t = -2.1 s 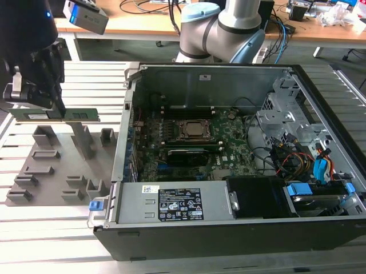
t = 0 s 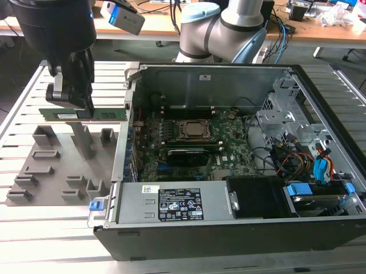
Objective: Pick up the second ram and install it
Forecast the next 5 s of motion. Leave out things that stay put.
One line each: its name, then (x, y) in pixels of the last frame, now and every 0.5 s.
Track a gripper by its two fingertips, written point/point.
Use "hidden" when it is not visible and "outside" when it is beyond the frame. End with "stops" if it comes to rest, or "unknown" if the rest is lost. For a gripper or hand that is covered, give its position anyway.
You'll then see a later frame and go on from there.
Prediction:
green RAM stick: (83, 115) (90, 115) (98, 115) (105, 115) (113, 115) (122, 114) (130, 114) (136, 114) (142, 113) (148, 113) (154, 112)
robot gripper: (84, 118)/(86, 114) (92, 118)/(93, 114) (100, 118)/(101, 114) (107, 118)/(108, 114) (115, 118)/(116, 114) (124, 118)/(125, 114) (132, 118)/(133, 114) (138, 117)/(139, 113) (144, 117)/(145, 113) (150, 116)/(151, 112) (157, 116)/(157, 112)

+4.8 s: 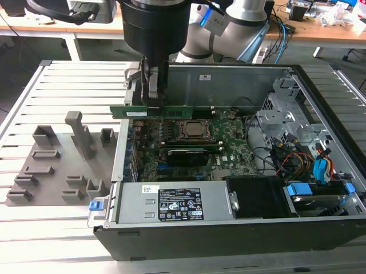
green RAM stick: (151, 112) (159, 112) (166, 112) (174, 112) (184, 112) (195, 112) (206, 112) (213, 112) (221, 112) (232, 111) (241, 111)
robot gripper: (153, 116)/(154, 112) (162, 116)/(162, 112) (170, 116)/(170, 112) (178, 116)/(178, 112) (188, 116)/(188, 112) (199, 115)/(199, 111) (210, 115)/(210, 111) (218, 115)/(218, 111) (226, 115)/(225, 111) (238, 115)/(237, 111) (247, 114)/(246, 110)

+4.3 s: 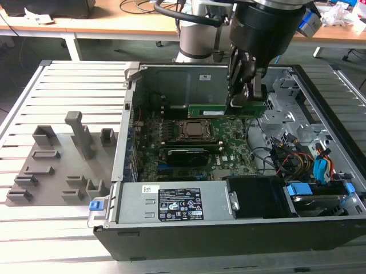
green RAM stick: (227, 111) (237, 111) (246, 111) (243, 110) (240, 110) (237, 110) (234, 113) (232, 118) (231, 121) (230, 125) (229, 128)
robot gripper: (233, 115)/(232, 111) (243, 115)/(242, 111) (252, 114)/(251, 110) (249, 114)/(248, 110) (246, 113)/(245, 109) (243, 113)/(242, 109) (240, 116)/(239, 112) (238, 121)/(237, 117) (237, 124)/(236, 120) (236, 128)/(234, 124) (234, 131)/(233, 127)

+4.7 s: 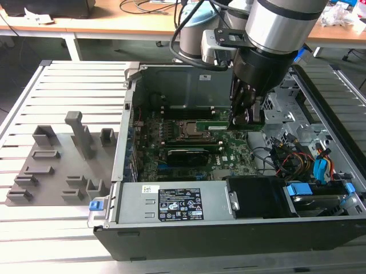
green RAM stick: (229, 126) (228, 129) (227, 132) (224, 132) (218, 129) (210, 127) (206, 126) (206, 127) (205, 128) (205, 129) (204, 131)
robot gripper: (235, 129)/(234, 125) (234, 132)/(233, 128) (233, 135)/(232, 131) (230, 134)/(228, 130) (224, 132)/(223, 128) (215, 130)/(214, 126) (211, 129)/(211, 126) (211, 129)/(210, 126) (210, 130)/(210, 127) (210, 132)/(209, 128) (210, 134)/(209, 130)

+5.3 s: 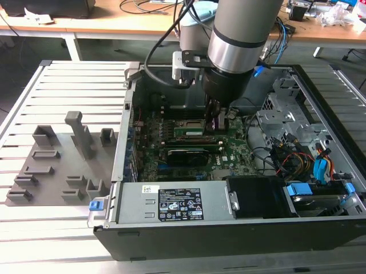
green RAM stick: (204, 132) (203, 134) (201, 134) (198, 134) (195, 133) (195, 135) (194, 136) (194, 138) (193, 140) stops
robot gripper: (209, 135)/(209, 131) (208, 137)/(208, 133) (206, 137)/(206, 133) (203, 136)/(202, 133) (200, 136)/(199, 132) (199, 137)/(199, 134) (198, 138)/(198, 135) (197, 140)/(197, 136) (197, 142)/(197, 139) stops

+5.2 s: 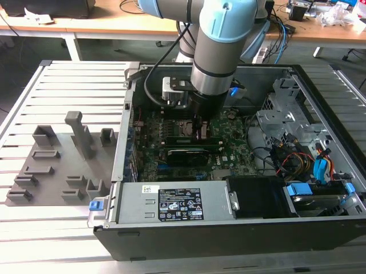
robot gripper: (196, 143)/(196, 140) (196, 144)/(196, 139) (196, 144)/(196, 139) (196, 145)/(196, 139) (197, 138)/(197, 133) (197, 131)/(197, 126) (199, 127)/(199, 123) (203, 128)/(202, 125) (211, 132)/(211, 129) (215, 136)/(214, 133) (216, 139)/(215, 137)

